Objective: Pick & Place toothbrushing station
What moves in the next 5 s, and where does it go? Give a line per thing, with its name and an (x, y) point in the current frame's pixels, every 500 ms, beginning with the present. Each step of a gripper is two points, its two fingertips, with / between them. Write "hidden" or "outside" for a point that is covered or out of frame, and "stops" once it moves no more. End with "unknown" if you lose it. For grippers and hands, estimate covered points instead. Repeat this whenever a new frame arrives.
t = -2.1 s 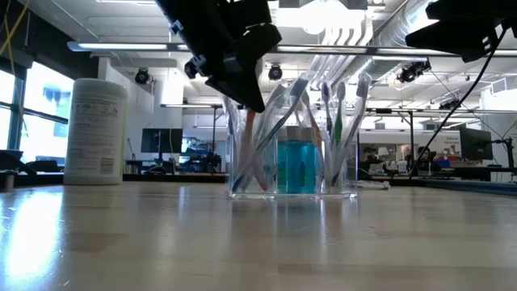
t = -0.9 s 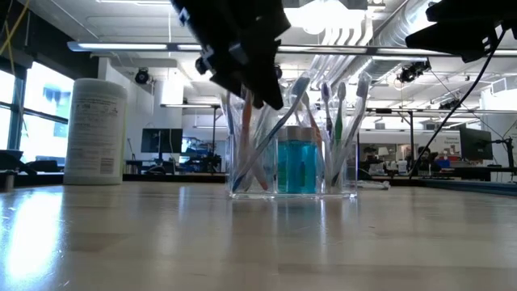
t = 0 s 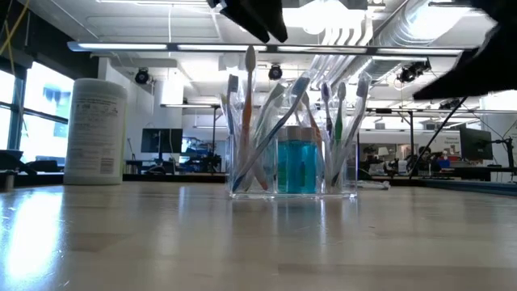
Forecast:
dark gray wrapped toothbrush: (364, 185) (364, 185) (364, 185) (364, 185) (364, 185) (364, 185) (364, 185) (364, 185) (365, 185) (368, 184) (372, 149)
robot's left gripper: (267, 42)/(283, 42) (245, 55)/(262, 50) (228, 28)/(245, 9) outside (213, 5)/(224, 8) (208, 29)/(218, 28) (186, 23)/(195, 17) (203, 56)/(208, 48) (209, 62)/(213, 53) (217, 71)/(221, 64) (219, 79)/(221, 69)
robot's right gripper: (417, 89)/(411, 93) (397, 156)/(400, 147) (391, 145)/(393, 138) (383, 117)/(391, 115) (360, 146)/(367, 147) (357, 150)/(360, 151) (351, 157)/(351, 156) (346, 178)/(346, 176) (348, 194)/(347, 191) (360, 197)/(360, 197) (374, 153)/(374, 153)

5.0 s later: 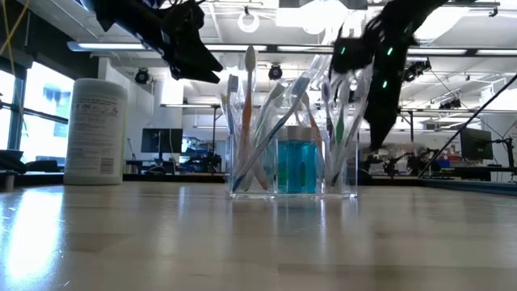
dark gray wrapped toothbrush: (372, 149) (380, 55) (371, 42) (348, 62) (329, 86) (316, 114) (312, 128) (312, 131) stops
robot's left gripper: (219, 79)/(221, 69) (216, 83)/(219, 71) (215, 84)/(217, 72) (217, 81)/(219, 69) (217, 81)/(219, 70) (217, 81)/(219, 70) (217, 82)/(219, 70) (216, 82)/(218, 71) (216, 83)/(217, 72) (208, 70)/(215, 66) (211, 111)/(217, 109)
robot's right gripper: (374, 153)/(374, 153) (373, 58)/(373, 58) (363, 35)/(362, 36) (343, 43)/(343, 43) (324, 80)/(324, 80) (306, 108)/(306, 109) (305, 124)/(305, 124) (306, 122)/(307, 128) (315, 106)/(319, 110) (324, 71)/(331, 72) (329, 58)/(335, 58)

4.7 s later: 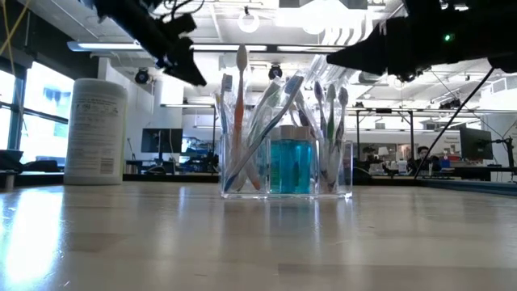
robot's left gripper: (199, 81)/(205, 82) (222, 132)/(229, 131) (222, 146)/(230, 144) (225, 157)/(233, 154) (223, 174)/(233, 172) (224, 180)/(235, 179) (226, 180)/(234, 179) (230, 180)/(230, 180) (224, 182)/(224, 182) (222, 123)/(222, 123) (226, 52)/(226, 52)
robot's right gripper: (327, 60)/(333, 60) (329, 59)/(335, 59) (327, 65)/(334, 64) (327, 66)/(334, 66) (327, 67)/(334, 67) (327, 67)/(334, 67) (328, 68)/(334, 67) (328, 74)/(334, 73) (329, 80)/(335, 78) stops

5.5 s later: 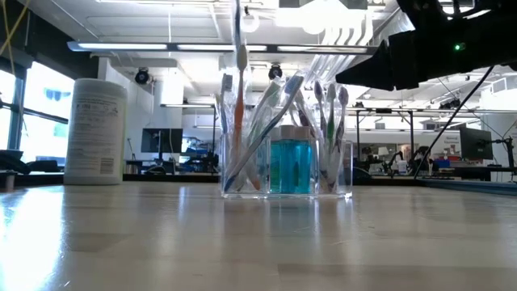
light blue wrapped toothbrush: (238, 16) (247, 5) (256, 30) (265, 73) (262, 81) (257, 80) (256, 88) (258, 104) (260, 119) (261, 126) (260, 128)
robot's left gripper: outside outside outside (269, 22)/(269, 22) (255, 29)/(255, 29) (243, 37)/(243, 37) (247, 27)/(247, 27) (248, 65)/(248, 65) (251, 85)/(251, 85) (252, 85)/(253, 84) (248, 84)/(251, 83)
robot's right gripper: (336, 78)/(344, 77) (340, 79)/(348, 78) (340, 80)/(348, 79) (343, 85)/(350, 83) (348, 82)/(355, 80) (347, 82)/(354, 81) (347, 83)/(354, 81) (347, 86)/(354, 84) (347, 86)/(354, 84) (348, 87)/(355, 85) (384, 60)/(395, 52)

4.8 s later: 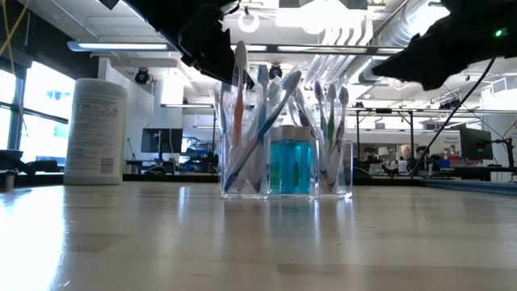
robot's left gripper: (249, 86)/(252, 86) (248, 61)/(253, 57) (235, 12)/outside (233, 7)/outside (235, 4)/outside (235, 4)/outside (232, 10)/outside (232, 10)/outside (232, 11)/outside (230, 14)/outside (227, 19)/(230, 3)
robot's right gripper: (371, 73)/(381, 66) (394, 30)/(404, 30) outside outside (346, 25)/(354, 28) (327, 109)/(330, 112) (318, 154)/(318, 155) (317, 181)/(316, 178) (323, 195)/(322, 193) (338, 197)/(338, 197) (357, 148)/(358, 147)

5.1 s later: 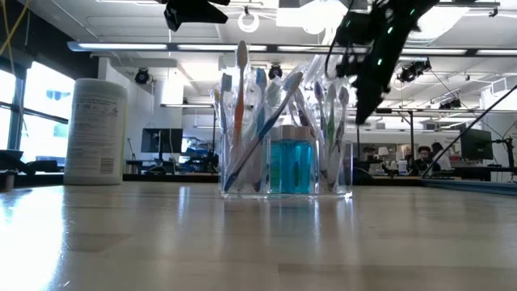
green wrapped toothbrush: (341, 120) (341, 17) (344, 4) (331, 3) (323, 9) (322, 17) (321, 26) (326, 29) (333, 31) (340, 34) (345, 36)
robot's left gripper: (227, 19)/(230, 3) outside outside outside outside outside outside outside outside outside outside
robot's right gripper: (358, 130)/(358, 130) (361, 42)/(361, 42) (350, 6)/(349, 6) (335, 16)/(335, 17) (330, 24)/(330, 25) (335, 25)/(332, 28) outside outside outside outside outside

